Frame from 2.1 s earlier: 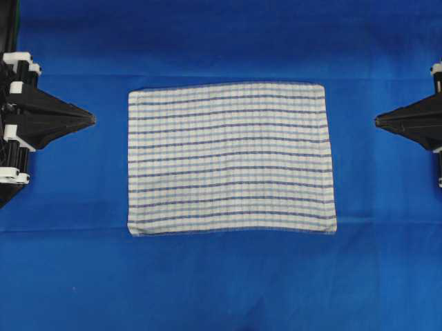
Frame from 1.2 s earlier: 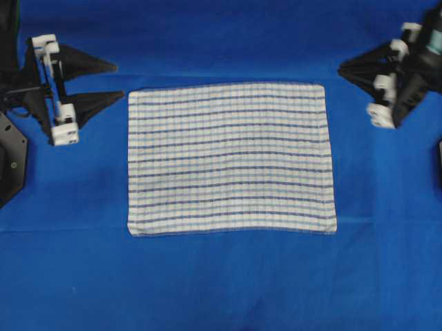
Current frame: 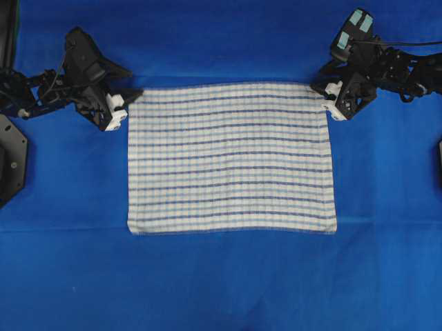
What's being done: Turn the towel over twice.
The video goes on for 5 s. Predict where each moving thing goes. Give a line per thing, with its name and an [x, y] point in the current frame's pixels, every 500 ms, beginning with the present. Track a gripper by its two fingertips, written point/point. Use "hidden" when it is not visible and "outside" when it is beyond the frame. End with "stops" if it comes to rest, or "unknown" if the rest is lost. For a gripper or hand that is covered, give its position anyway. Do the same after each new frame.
blue-striped white towel: [230, 157] [230, 156] [231, 138] [233, 71] [232, 46] [231, 21] [233, 86] [231, 126] [229, 143] [229, 147] [229, 148]
robot's left gripper: [130, 76]/[141, 95] [134, 86]/[136, 90] [136, 62]/[139, 66] outside/[130, 3] outside outside [130, 114]/[131, 119] [131, 188]/[131, 194] [133, 214]/[132, 220] [133, 203]/[129, 231] [136, 185]/[129, 221]
robot's right gripper: [311, 93]/[327, 67] [316, 89]/[322, 80] [324, 63]/[331, 54] outside outside outside [347, 103]/[352, 92] [334, 186]/[337, 176] [329, 213]/[332, 202] [325, 215]/[328, 202] [322, 201]/[325, 162]

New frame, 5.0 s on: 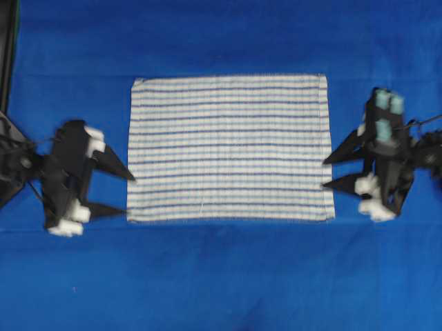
blue-striped white towel: [229, 148] [229, 148] [229, 148] [229, 148] [229, 148] [229, 148] [229, 148] [229, 145] [232, 129] [239, 58] [236, 11]
robot's left gripper: [136, 182]/[129, 217] [96, 123]/[92, 163] [81, 120]/[77, 160] [83, 113]/[80, 154] [108, 73]/[117, 109] [122, 60]/[137, 94] [132, 61]/[148, 90] [137, 77]/[139, 80] [142, 62]/[144, 66] outside outside
robot's right gripper: [323, 197]/[326, 158] [366, 132]/[373, 86] [379, 136]/[383, 92] [374, 131]/[379, 87] [347, 86]/[365, 52] [321, 80]/[340, 52] [312, 86]/[331, 59] [319, 77]/[325, 68] [323, 60]/[329, 51] outside outside

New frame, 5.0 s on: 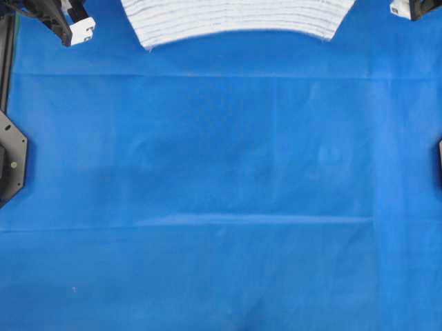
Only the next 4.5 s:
blue-striped white towel: [236, 11] [234, 25] [237, 92] [236, 134] [235, 141] [235, 144] stops
robot's left gripper: outside [129, 13]/[131, 17] [139, 145]/[139, 149] [142, 204]/[141, 208] [139, 212]/[138, 216] [145, 199]/[137, 232] [143, 152]/[138, 189] [106, 77]/[110, 118] [100, 77]/[104, 118] [62, 86]/[65, 127]
robot's right gripper: outside [361, 15]/[371, 3] [344, 140]/[350, 129] [337, 203]/[343, 192] [331, 215]/[336, 204] [318, 225]/[334, 188] [320, 178]/[333, 134] [361, 107]/[379, 61] [364, 106]/[381, 60] [397, 106]/[412, 66]

